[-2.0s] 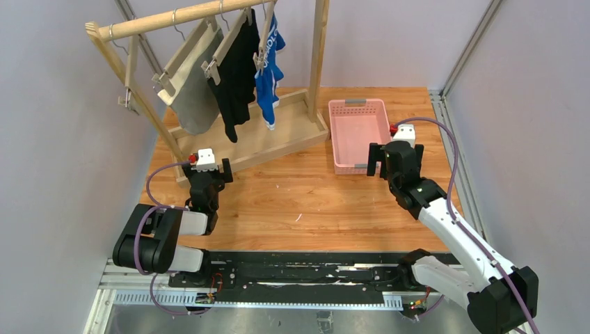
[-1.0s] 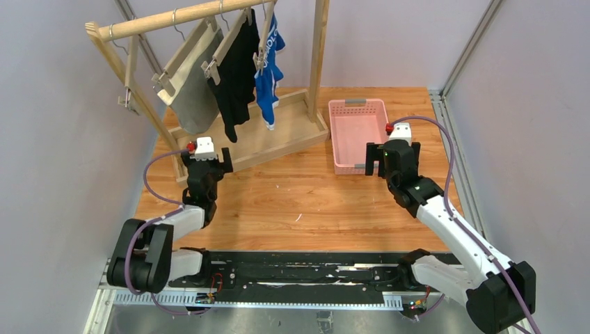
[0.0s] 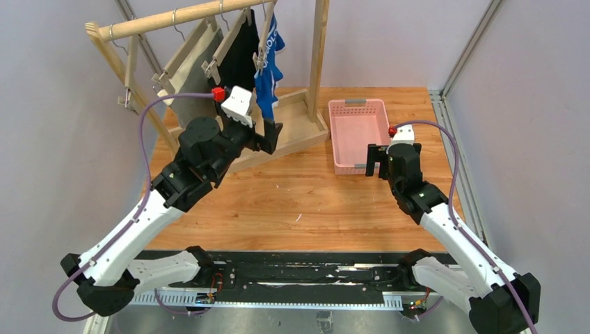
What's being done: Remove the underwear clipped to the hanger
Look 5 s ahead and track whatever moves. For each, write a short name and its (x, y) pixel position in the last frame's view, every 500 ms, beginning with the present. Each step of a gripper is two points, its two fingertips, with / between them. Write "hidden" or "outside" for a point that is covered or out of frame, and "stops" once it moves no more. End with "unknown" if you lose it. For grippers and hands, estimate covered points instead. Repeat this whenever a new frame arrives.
grey underwear: (193, 85) (193, 85) (193, 85) (198, 80) (201, 78) (203, 78) (205, 79) (205, 80) (204, 80) (202, 77) (198, 74)
robot's left gripper: (251, 109)/(281, 123) (211, 67)/(251, 78) (125, 40)/(177, 40) (170, 58)/(207, 62) (158, 56)/(197, 59) (158, 58)/(193, 59) (171, 59)/(193, 60) (174, 58)/(193, 58) (173, 50)/(194, 51) (180, 50)/(185, 50) (180, 53)/(187, 53)
robot's right gripper: (372, 159)/(401, 158) (370, 159)/(398, 158) (365, 161)/(392, 159) (362, 162)/(388, 160) (359, 164)/(385, 162) (357, 168)/(382, 166) (355, 170)/(380, 168) (353, 172)/(377, 169) (349, 175)/(373, 171) stops

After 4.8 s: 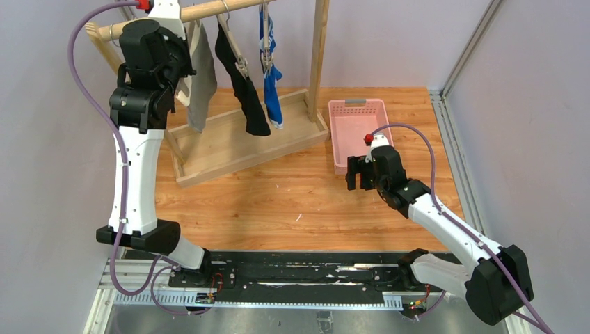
grey underwear: (198, 75) (199, 72) (201, 70) (196, 69) (203, 95) (219, 166) (249, 191) (270, 198) (282, 192) stops
wooden clip hanger: (185, 52) (185, 49) (185, 48) (182, 49) (187, 73) (211, 142) (246, 167) (273, 174) (282, 171) stops
robot's left gripper: (179, 51)/(185, 51) (184, 55)/(185, 55) (183, 52)/(184, 52) (181, 51)/(182, 51) (185, 82)/(186, 82) (209, 152)/(210, 152) (239, 173)/(239, 174) (266, 179)/(266, 180) (271, 176)/(272, 177) stops
robot's right gripper: (347, 176)/(371, 172) (347, 177)/(371, 173) (346, 178)/(371, 174) (346, 178)/(370, 173) (345, 179)/(369, 174) (340, 175)/(363, 170) (331, 164)/(353, 154) (320, 173)/(334, 151) (322, 166)/(329, 140) (324, 166)/(326, 138) (325, 171)/(324, 146)

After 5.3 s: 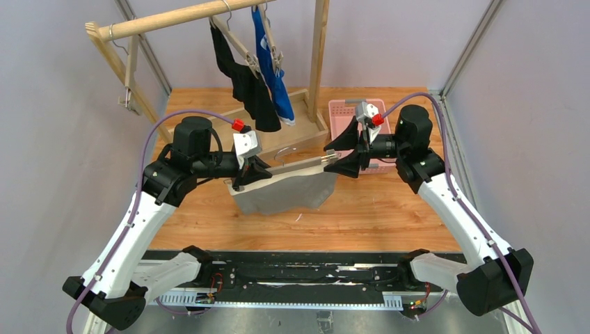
grey underwear: (284, 190) (252, 206) (245, 203) (265, 199) (270, 201) (280, 193) (289, 190) (292, 189) stops
wooden clip hanger: (285, 168) (285, 168) (284, 157) (286, 145) (292, 134) (300, 125) (304, 121) (308, 118) (310, 117) (313, 118) (317, 119)
robot's left gripper: (272, 174)/(272, 174) (272, 175)/(272, 176) (272, 166)/(272, 166) (273, 157)/(274, 158) (279, 146)/(279, 146) (289, 138)/(289, 139) (293, 135)/(294, 136) (296, 134)/(296, 135) (297, 133)/(297, 134) (288, 138)/(295, 147) (272, 141)/(283, 153)
robot's right gripper: (325, 168)/(324, 149) (325, 159)/(325, 155) (329, 146)/(341, 127) (336, 153)/(346, 146) (326, 141)/(330, 135) (314, 130)/(315, 120) (305, 128)/(306, 118) (300, 120)/(301, 111) (300, 114)/(300, 112) (298, 117)/(298, 115) (305, 120)/(305, 118)

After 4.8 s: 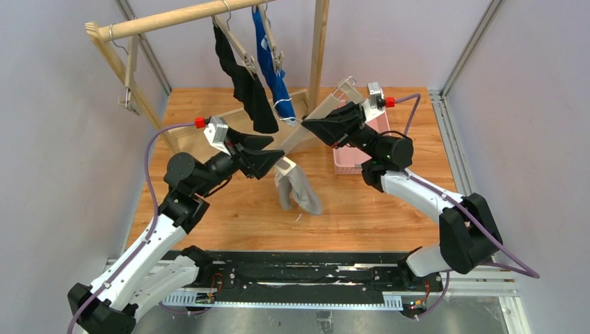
grey underwear: (295, 187) (294, 189) (303, 194) (308, 197) (308, 197) (308, 197) (308, 197) (308, 197) (308, 197) (307, 197) (303, 197)
wooden clip hanger: (316, 118) (318, 121) (317, 121) (317, 122) (314, 124) (313, 123) (310, 125) (261, 135) (218, 169) (203, 164) (197, 142)
robot's left gripper: (273, 138)/(284, 150) (278, 146)/(286, 155) (285, 154)/(289, 160) (284, 145)/(290, 156) (290, 146)/(293, 152) (295, 150)/(295, 151) (290, 154)/(290, 155) (246, 164)/(246, 164) (210, 190)/(211, 191) (198, 184)/(199, 184) (198, 159)/(198, 160)
robot's right gripper: (303, 119)/(303, 117) (305, 121)/(305, 119) (305, 121)/(305, 119) (305, 123)/(305, 120) (302, 124)/(302, 122) (301, 124)/(301, 122) (300, 133)/(298, 116) (300, 155)/(305, 139) (310, 186)/(324, 171) (309, 208)/(322, 192) (308, 206)/(312, 202)

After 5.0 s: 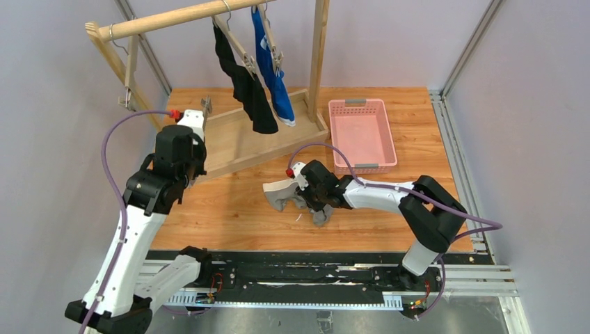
grey underwear: (302, 197) (302, 192) (321, 150) (372, 124) (360, 128) (355, 138) (352, 143) (353, 145) (357, 149) stops
wooden clip hanger: (196, 140) (197, 100) (185, 81) (178, 69) (171, 55) (165, 50) (164, 48) (164, 49) (163, 56) stops
robot's left gripper: (197, 156)/(197, 157) (194, 117)/(195, 117) (183, 103)/(183, 103) (176, 88)/(177, 88) (170, 79)/(171, 79) (162, 67)/(163, 67) (164, 65)/(165, 65) (160, 65)/(167, 64) (148, 65)/(164, 64) (131, 65)/(150, 64) (193, 47)/(204, 49)
robot's right gripper: (308, 205)/(310, 203) (309, 194)/(310, 193) (328, 139)/(329, 138) (375, 111)/(376, 110) (368, 117)/(370, 117) (358, 130)/(360, 130) (354, 137)/(356, 136) (354, 139)/(355, 139) (347, 142)/(363, 137) (350, 134)/(368, 128) (350, 129)/(370, 122)

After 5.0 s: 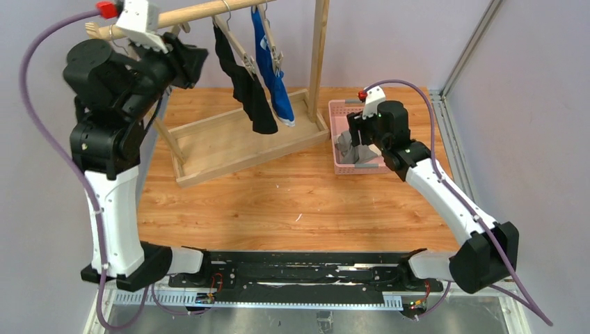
black underwear: (247, 81) (247, 81) (247, 81) (247, 81) (241, 78) (242, 69) (247, 65) (241, 63) (235, 62) (229, 84) (227, 162)
wooden clip hanger: (236, 43) (236, 43) (236, 43) (236, 43) (232, 43) (231, 42) (232, 40) (227, 39) (219, 40) (214, 60) (219, 139)
robot's left gripper: (194, 46)/(206, 49) (217, 32)/(237, 34) (223, 37)/(244, 36) (223, 40)/(243, 38) (222, 46)/(240, 44) (228, 47)/(236, 47) (233, 47)/(234, 47) (229, 45)/(230, 45) (219, 45)/(220, 45) (212, 73)/(213, 73) (216, 153)/(217, 153)
robot's right gripper: (350, 129)/(370, 122) (345, 141)/(364, 132) (344, 146)/(362, 138) (341, 149)/(358, 140) (340, 150)/(355, 142) (341, 150)/(356, 142) (342, 151)/(357, 144) (343, 150)/(358, 143) (343, 150)/(357, 143) (341, 150)/(355, 144) (333, 155)/(348, 146)

